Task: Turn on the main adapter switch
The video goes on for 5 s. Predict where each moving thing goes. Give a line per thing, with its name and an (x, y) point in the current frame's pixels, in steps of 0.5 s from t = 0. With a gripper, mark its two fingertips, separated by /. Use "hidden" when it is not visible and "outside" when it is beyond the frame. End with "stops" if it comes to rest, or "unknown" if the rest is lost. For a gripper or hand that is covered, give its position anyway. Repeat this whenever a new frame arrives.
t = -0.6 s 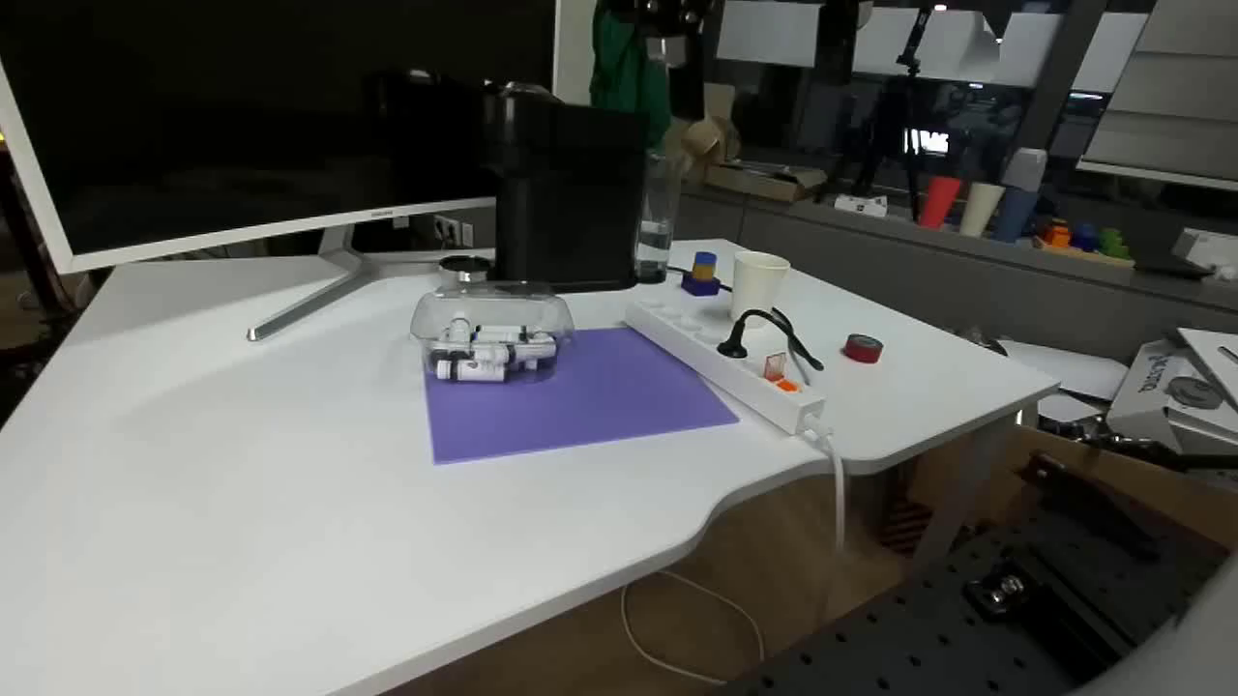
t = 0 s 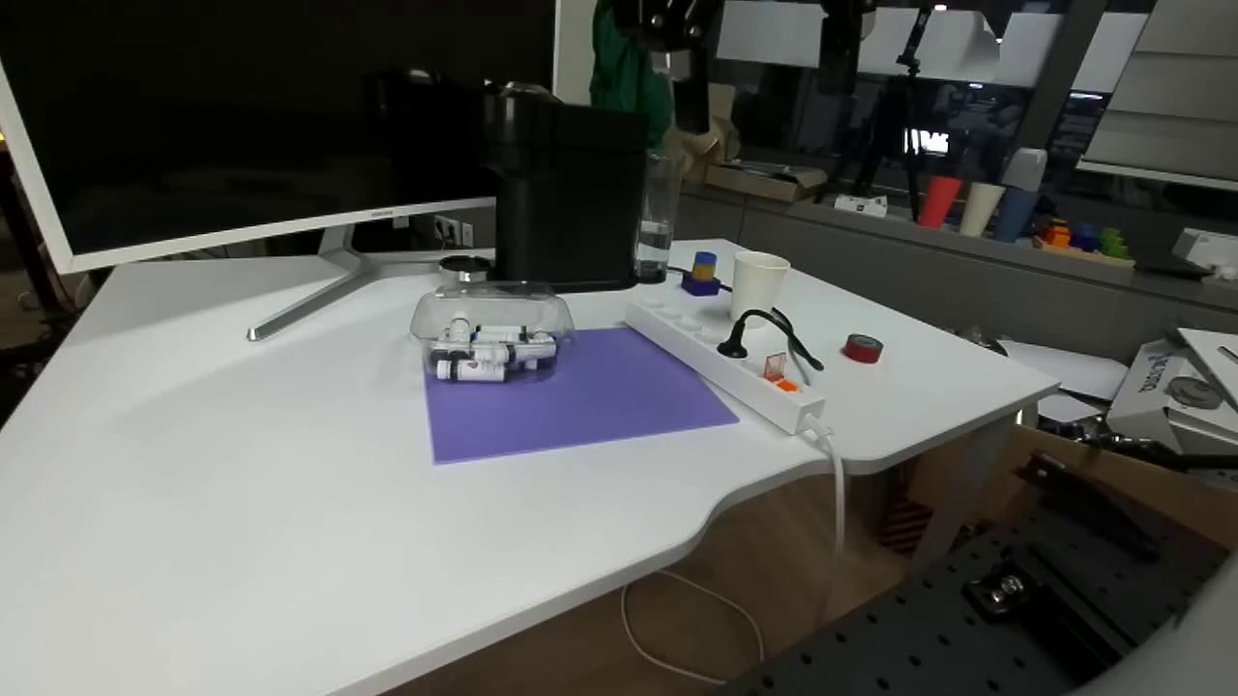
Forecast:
gripper: (824, 87)/(697, 117) (833, 66)/(712, 86) (888, 96)/(804, 113) (819, 174)/(780, 180) (779, 247)/(774, 248) (780, 253)/(779, 253) (800, 278)/(799, 278) (804, 298)/(804, 298) (786, 330)/(786, 330) (788, 343)/(788, 343) (795, 359)/(794, 359)

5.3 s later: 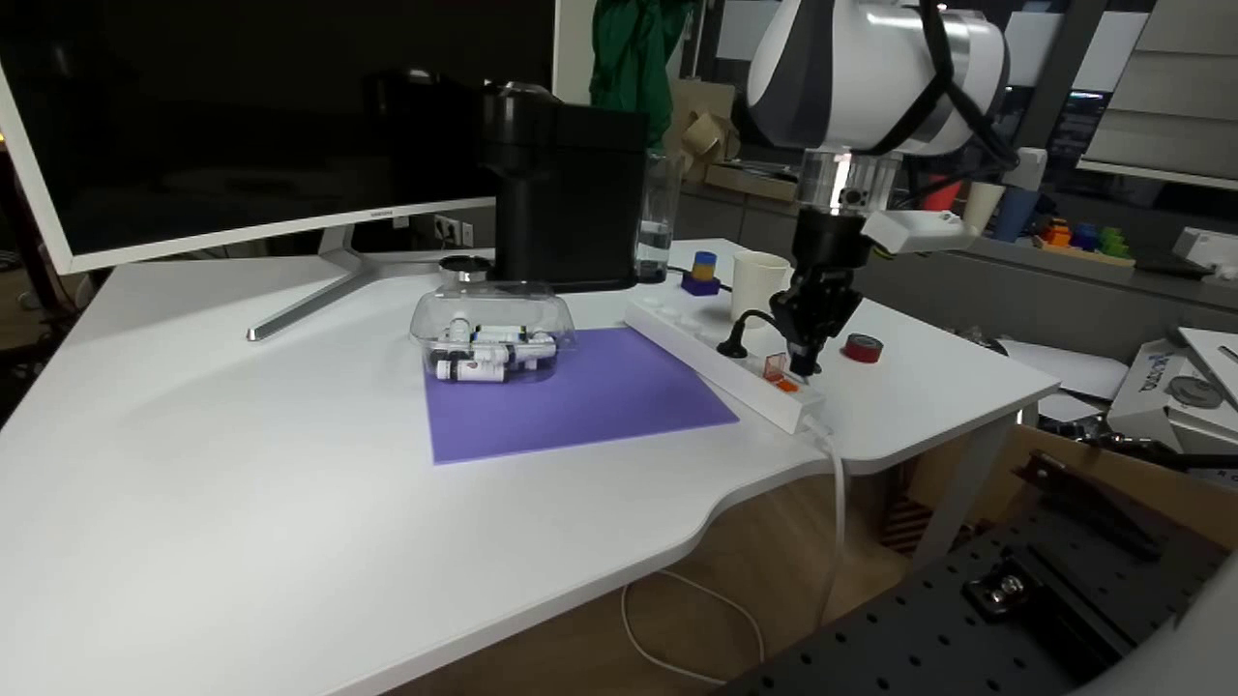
gripper: (801, 371)/(801, 371) (794, 365)/(793, 365) (793, 366)/(792, 366) (789, 368)/(788, 368) (782, 371)/(782, 371) (787, 380)/(786, 381) (789, 381)/(788, 381) (787, 381)/(787, 381) (787, 383)/(787, 383) (793, 378)/(793, 378) (845, 327)/(834, 333)

